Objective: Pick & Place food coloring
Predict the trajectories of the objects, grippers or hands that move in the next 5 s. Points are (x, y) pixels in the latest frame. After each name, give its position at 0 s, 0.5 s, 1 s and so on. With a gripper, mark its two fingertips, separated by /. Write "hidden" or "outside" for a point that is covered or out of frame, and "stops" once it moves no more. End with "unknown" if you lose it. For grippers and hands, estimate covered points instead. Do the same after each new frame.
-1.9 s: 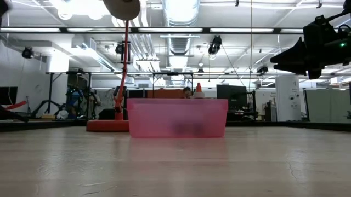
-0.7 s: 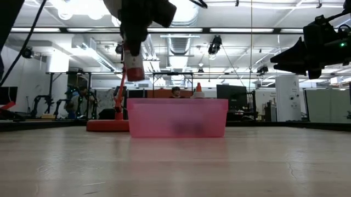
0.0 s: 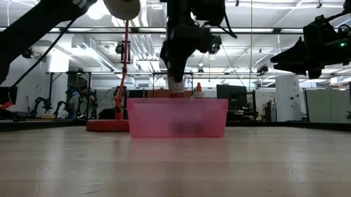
red food coloring bottle: (176, 82) (183, 81) (196, 79) (197, 88) (198, 97) (199, 106) stops
robot's left gripper: (175, 84)/(177, 83) (184, 83)/(186, 82) (196, 80)/(199, 79) (201, 93)/(204, 92) (198, 103)/(200, 103) (201, 102)/(203, 102) (200, 108)/(202, 108) (199, 106)/(202, 108) (195, 101)/(197, 103) (182, 78)/(185, 81) (161, 56)/(170, 52)

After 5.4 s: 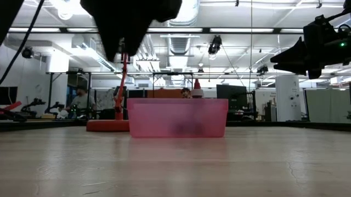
robot's left gripper: (111, 61)/(126, 58) (13, 39)/(21, 27) outside outside outside outside outside outside outside outside (8, 39)/(2, 30)

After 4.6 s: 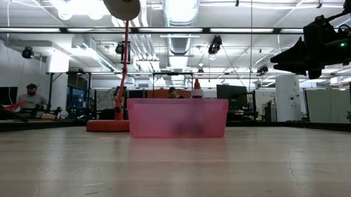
yellow food coloring bottle: hidden (87, 38) (131, 49) (169, 64) (183, 77) (187, 85) (192, 93) (196, 100) (198, 105) stops
robot's left gripper: outside (42, 36)/(39, 28) (142, 48)/(145, 44) (177, 64)/(181, 61) (179, 73)/(183, 71) (185, 82)/(189, 80) (193, 90)/(197, 90) (194, 98)/(198, 98) (195, 98)/(198, 98) (192, 88)/(196, 87) (177, 65)/(182, 63)

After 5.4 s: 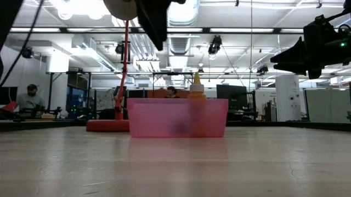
robot's left gripper: (162, 46)/(164, 40) (134, 40)/(133, 34) (96, 51)/(91, 48) (89, 48)/(81, 38) (84, 64)/(82, 57) (90, 55)/(89, 46) (89, 54)/(89, 49) stops

